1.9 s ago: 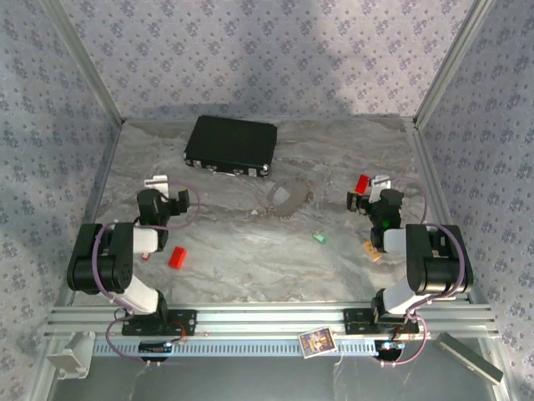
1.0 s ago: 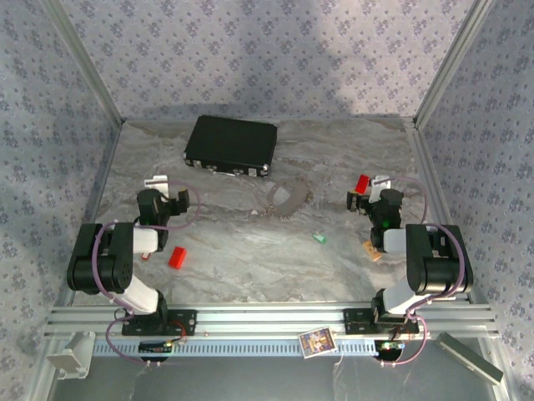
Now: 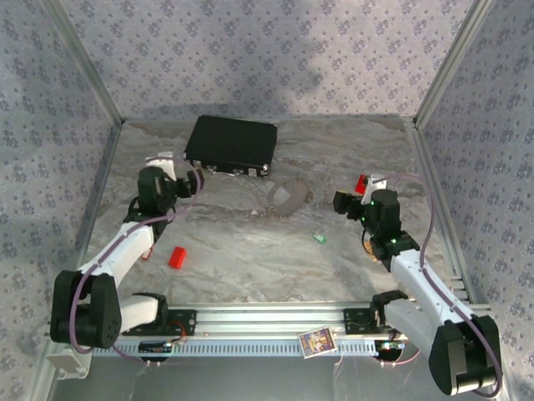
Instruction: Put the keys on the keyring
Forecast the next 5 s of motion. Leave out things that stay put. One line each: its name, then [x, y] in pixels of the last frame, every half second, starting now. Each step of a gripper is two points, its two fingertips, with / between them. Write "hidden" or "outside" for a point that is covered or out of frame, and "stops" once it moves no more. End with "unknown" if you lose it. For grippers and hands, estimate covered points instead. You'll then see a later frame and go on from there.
metal keyring plate with small rings: [289, 198] [289, 198] [289, 198] [289, 198] [289, 198] [289, 200] hidden hidden hidden [286, 247] [283, 247]
robot's left gripper: [171, 174]/[197, 171] [221, 198]/[245, 199] [210, 215]/[234, 208] [208, 215]/[232, 207] [208, 214]/[231, 207] [207, 215]/[231, 207] [207, 215]/[230, 207] [207, 214]/[230, 206] [205, 214]/[229, 207] [195, 216]/[220, 208] [193, 217]/[218, 209]
robot's right gripper: [340, 192]/[364, 194] [309, 227]/[329, 228] [281, 223]/[295, 222] [275, 213]/[284, 213] [281, 218]/[284, 218] [280, 220]/[281, 220] [278, 246]/[278, 246] [284, 260]/[287, 258] [270, 258]/[282, 251] [259, 264]/[273, 259] [266, 253]/[275, 251]

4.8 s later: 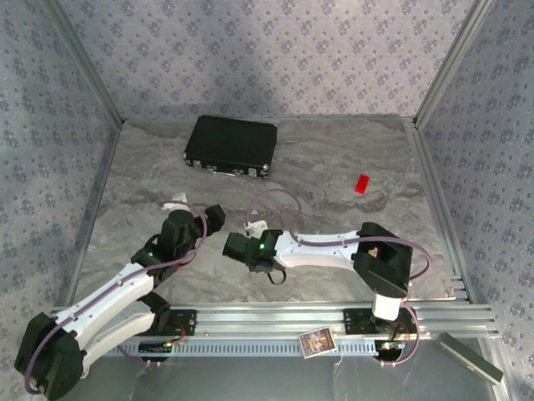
metal keyring plate with small rings: [283, 247] hidden hidden hidden hidden hidden hidden hidden hidden [273, 215] [273, 220]
robot's left gripper: [193, 217]/[218, 208] [195, 220]/[221, 212] [200, 217]/[226, 209] [203, 216]/[228, 209] [203, 216]/[228, 208] [203, 216]/[228, 208] [203, 216]/[229, 209] [203, 215]/[229, 207] [198, 197]/[226, 194] [206, 179]/[225, 183] [230, 185]/[243, 195]
robot's right gripper: [259, 257]/[270, 254] [266, 254]/[277, 252] [270, 258]/[278, 256] [281, 259]/[289, 257] [284, 260]/[289, 258] [282, 255]/[286, 254] [284, 256]/[287, 254] [285, 255]/[285, 255] [279, 245]/[279, 245] [271, 221]/[271, 220] [275, 229]/[275, 229]

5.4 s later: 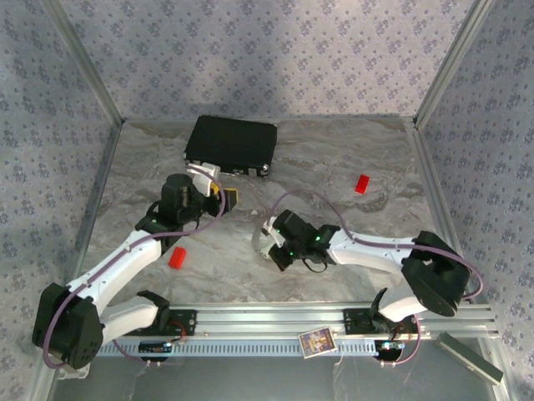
robot's left gripper: [221, 186]/[236, 191] [216, 190]/[232, 191] [216, 191]/[232, 191] [215, 190]/[231, 190] [211, 186]/[228, 188] [236, 188]/[242, 196] [269, 206]/[269, 209] [271, 227]/[270, 233] [273, 234]/[272, 241] stops
robot's right gripper: [273, 253]/[273, 253] [272, 264]/[272, 264] [267, 269]/[270, 267] [271, 268]/[271, 268] [266, 251]/[267, 250] [276, 232]/[276, 232] [277, 232]/[278, 232] [278, 234]/[278, 233] [276, 236]/[276, 236] stops

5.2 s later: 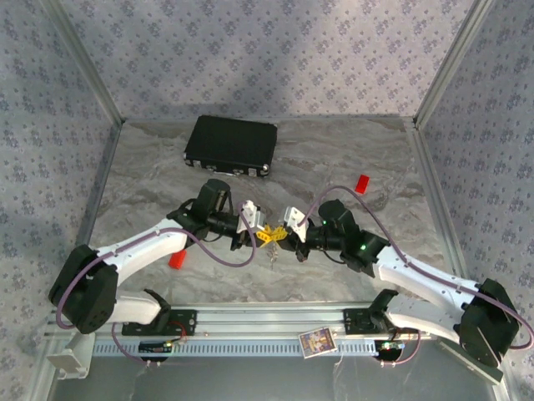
metal keyring plate with small rings: [272, 241] [269, 233] [266, 225] [261, 219] [250, 226] [246, 233] [246, 233] [246, 233] [247, 237] [249, 238] [251, 240]
robot's left gripper: [272, 237]/[272, 240] [271, 238]/[271, 238] [270, 212]/[270, 212] [256, 204]/[256, 204] [246, 211]/[246, 211] [243, 220]/[243, 220] [247, 225]/[247, 225] [249, 227]/[249, 227] [229, 215]/[240, 196] [219, 201]/[231, 211] [242, 225]/[244, 237]
robot's right gripper: [272, 237]/[272, 237] [271, 238]/[272, 233] [285, 226]/[296, 207] [260, 247]/[262, 239] [246, 235]/[248, 230] [247, 230]/[252, 221] [244, 230]/[248, 223] [246, 226]/[247, 223] [248, 226]/[248, 226] [253, 230]/[253, 230] [256, 233]/[256, 233]

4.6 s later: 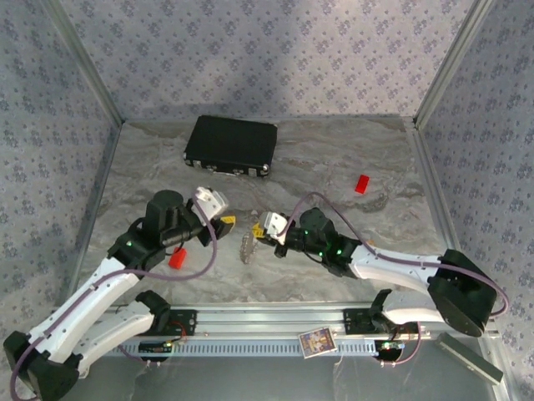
robot's left gripper: [224, 205]/[234, 217] [245, 227]/[246, 238] [250, 230]/[250, 238] [251, 236]/[251, 237] [251, 238]/[251, 238] [251, 237]/[251, 238] [252, 239]/[252, 239] [229, 213]/[240, 235] [211, 214]/[223, 209] [233, 228]/[238, 218] [238, 233]/[242, 226]
robot's right gripper: [253, 230]/[254, 230] [256, 234]/[256, 234] [254, 237]/[254, 237] [253, 241]/[255, 229] [262, 245]/[264, 236] [258, 241]/[260, 235] [255, 239]/[255, 238] [256, 238]/[256, 238] [254, 233]/[254, 233] [249, 231]/[249, 231] [246, 229]/[246, 228]

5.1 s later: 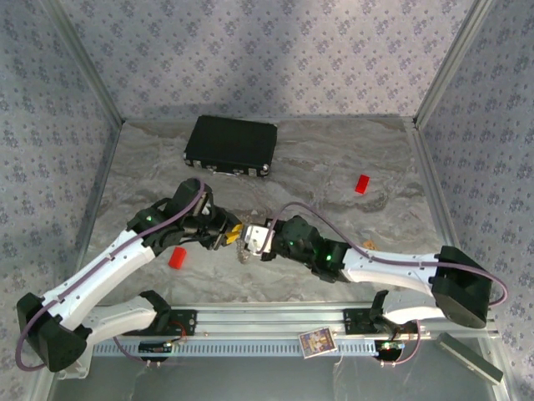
metal keyring plate with small rings: [247, 237] [247, 231] [248, 225] [248, 229] [248, 239] [249, 250] [252, 252] [255, 252] [259, 250] [259, 250] [256, 252]
robot's left gripper: [238, 233]/[241, 228] [240, 230]/[240, 230] [238, 226]/[238, 226] [241, 211]/[241, 211] [243, 223]/[243, 223] [248, 241]/[248, 241] [252, 244]/[252, 244] [249, 235]/[251, 249] [244, 242]/[246, 251] [250, 243]/[250, 249] [253, 244]/[253, 246]
robot's right gripper: [244, 229]/[244, 229] [242, 231]/[243, 231] [251, 230]/[255, 217] [267, 234]/[269, 225] [273, 227]/[274, 220] [257, 243]/[258, 235] [255, 244]/[255, 240] stops

